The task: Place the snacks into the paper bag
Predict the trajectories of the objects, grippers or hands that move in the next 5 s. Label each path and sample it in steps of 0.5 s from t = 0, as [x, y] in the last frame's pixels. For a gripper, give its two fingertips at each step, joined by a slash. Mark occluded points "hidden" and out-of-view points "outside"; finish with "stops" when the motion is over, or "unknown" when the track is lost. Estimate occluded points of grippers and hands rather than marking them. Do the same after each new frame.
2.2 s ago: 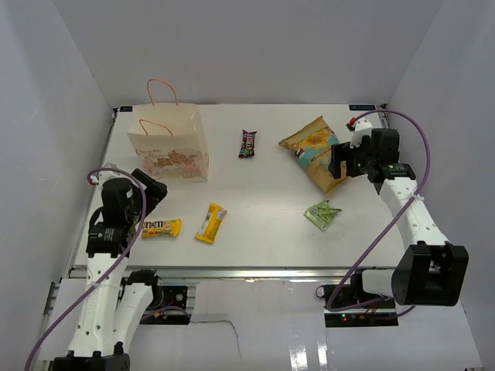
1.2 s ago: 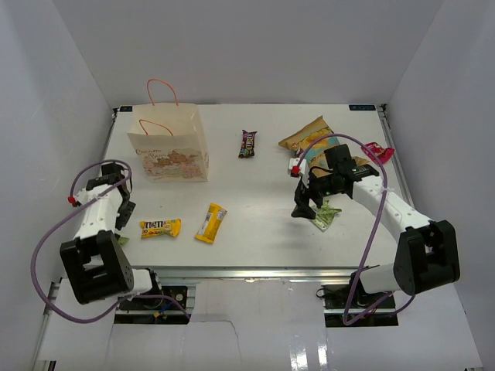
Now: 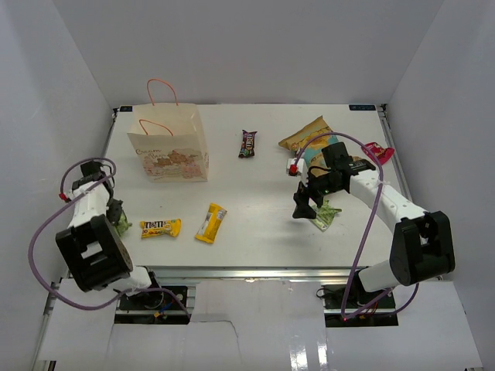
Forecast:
small green snack packet: [121, 223] [120, 126] hidden hidden hidden hidden hidden hidden hidden hidden hidden
yellow snack bar: [211, 223] [211, 223] [211, 223] [211, 223] [211, 223] [216, 223] [227, 225] [218, 223] [208, 223] [203, 201] [192, 128]
robot's left gripper: [115, 224]/[115, 224] [97, 111]/[97, 111] [141, 101]/[141, 101] [130, 110]/[144, 89] [111, 209]/[124, 184] [168, 237]/[176, 217] [186, 226]/[192, 210] [193, 230]/[198, 215] [196, 228]/[199, 220] [192, 206]/[193, 204] [180, 127]/[182, 126]
robot's right gripper: [293, 216]/[296, 196] [292, 212]/[295, 191] [292, 212]/[295, 192] [273, 229]/[261, 206] [229, 234]/[209, 217] [217, 226]/[213, 221] [231, 233]/[229, 230] [215, 222]/[215, 219] [208, 226]/[208, 222] [211, 223]/[210, 206] [269, 186]/[273, 170]

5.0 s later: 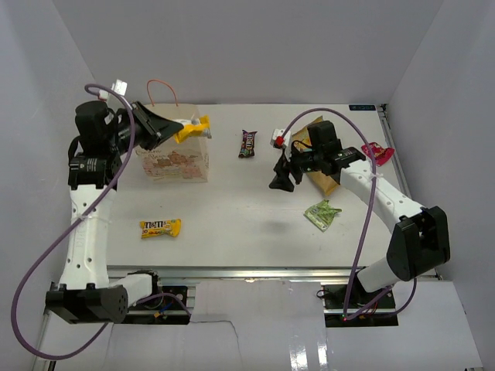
yellow snack bar: [192, 128] [179, 100] [174, 109] hidden hidden hidden hidden hidden hidden hidden hidden
small green snack packet: [322, 215] [322, 215] [322, 215] [322, 215] [322, 214] [322, 213] [309, 213] [294, 213] [291, 210] [270, 182] [230, 142]
robot's left gripper: [180, 127]/[182, 125] [168, 98]/[169, 96] [162, 109]/[167, 101] [152, 100]/[169, 85] [169, 163]/[183, 158] [194, 186]/[205, 179] [254, 209]/[269, 204] [285, 203]/[294, 201] [285, 208]/[291, 206] [273, 200]/[273, 200] [187, 109]/[187, 109]
robot's right gripper: [269, 186]/[273, 170] [282, 183]/[290, 169] [286, 182]/[299, 169] [301, 187]/[318, 181] [323, 209]/[338, 203] [323, 211]/[329, 206] [314, 211]/[314, 211] [292, 209]/[292, 209] [292, 203]/[293, 202] [290, 197]/[296, 185] [292, 188]/[304, 172]

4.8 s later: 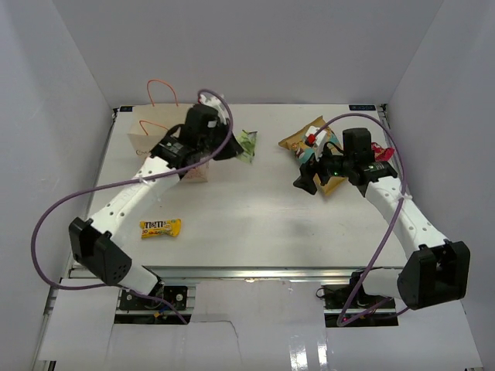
small green snack packet: [246, 146] [209, 136] hidden hidden hidden hidden hidden hidden hidden hidden hidden
tan and teal chip bag: [322, 155] [322, 155] [322, 154] [323, 153] [323, 151] [326, 152] [309, 176] [297, 193] [293, 199] [252, 152] [190, 77]
robot's left gripper: [241, 150]/[241, 150] [168, 109]/[168, 109] [160, 116]/[182, 106] [126, 165]/[142, 145] [167, 187]/[180, 176] [205, 185]/[214, 178] [243, 183]/[256, 175] [265, 188]/[279, 183] [272, 191]/[272, 191] [255, 140]/[255, 140] [186, 74]/[186, 74]
robot's right gripper: [293, 183]/[305, 164] [293, 189]/[305, 172] [293, 190]/[305, 173] [316, 158]/[337, 148] [323, 149]/[343, 142] [329, 151]/[330, 151] [314, 173]/[315, 173] [305, 188]/[305, 187] [302, 192]/[303, 190] [306, 177]/[315, 159] [310, 165]/[325, 151]

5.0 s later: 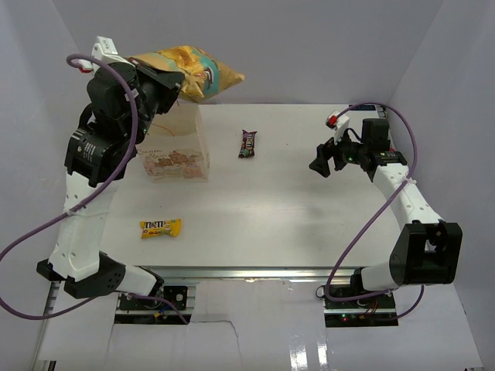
tan and teal chip bag: [187, 73] [166, 83] [163, 103] [163, 116] [168, 118] [170, 122] [164, 139] stops
red snack packet: [377, 153] [377, 153] [377, 153] [377, 153] [377, 153] [377, 153] [377, 153] [377, 153] [377, 153] [375, 155] [359, 169]
robot's left gripper: [182, 73]/[182, 73] [153, 79]/[153, 79] [152, 97]/[152, 97] [147, 105]/[147, 105] [162, 102]/[162, 102] [162, 109]/[166, 105] [154, 114]/[172, 98] [130, 144]/[159, 135] [153, 190]/[175, 181] [167, 201]/[186, 191] [176, 217]/[193, 203]
robot's right gripper: [310, 165]/[326, 151] [310, 162]/[327, 149] [310, 163]/[327, 151] [311, 166]/[327, 153] [311, 165]/[328, 153] [311, 165]/[328, 153] [311, 165]/[328, 153] [346, 145]/[369, 142] [367, 143]/[390, 137] [367, 151]/[378, 147] [350, 168]/[355, 166]

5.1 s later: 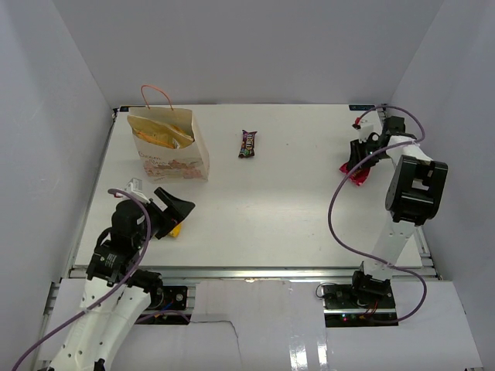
red snack packet: [356, 172] [264, 142] [178, 111] [171, 118] [176, 124] stops
yellow M&M's packet: [160, 228] [160, 228] [160, 228] [160, 228] [160, 228] [161, 227] [162, 226] [189, 218] [217, 225] [225, 226] [224, 203]
robot's left gripper: [176, 218]/[193, 204] [172, 234]/[186, 214] [171, 239]/[183, 217] [171, 240]/[182, 218] [167, 241]/[177, 216] [166, 236]/[174, 215] [169, 228]/[171, 225] [193, 220]/[195, 218] [225, 238]/[227, 237] [228, 234]/[230, 234] [219, 218]/[230, 218]
robot's right gripper: [347, 168]/[352, 166] [230, 127]/[232, 122] [174, 103]/[179, 99] [164, 111]/[180, 97] [190, 114]/[205, 90] [276, 181]/[286, 163] [278, 182]/[286, 165] [265, 202]/[268, 187] [223, 207]/[237, 201] [218, 218]/[227, 216] [221, 209]/[222, 208]

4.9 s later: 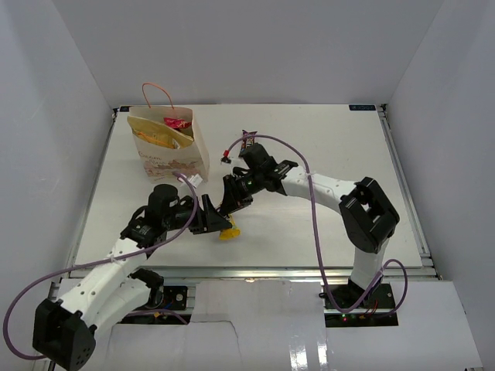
red snack packet: [177, 126] [177, 126] [177, 126] [177, 126] [186, 133] stops
yellow M&M's packet: [227, 222] [215, 141] [169, 106] [171, 114] hidden hidden hidden hidden hidden hidden hidden
dark brown M&M's packet: [247, 144] [247, 144] hidden [247, 144] [247, 144] [247, 144] [247, 144] [247, 150] [259, 191] [243, 218] [235, 220]
robot's left gripper: [223, 225]/[231, 225] [199, 212]/[212, 210] [189, 217]/[201, 212] [184, 220]/[197, 213] [183, 220]/[197, 212] [183, 219]/[197, 209] [192, 214]/[205, 203] [207, 209]/[220, 198] [217, 211]/[229, 202] [227, 209]/[234, 204] [229, 210]/[232, 208]
robot's right gripper: [220, 214]/[221, 214] [211, 130]/[211, 128] [166, 92]/[167, 90] [168, 110]/[176, 99] [208, 100]/[225, 86] [244, 137]/[262, 134] [245, 144]/[254, 144] [249, 153]/[249, 153] [260, 194]/[260, 194] [245, 226]/[245, 225] [234, 221]/[234, 220]

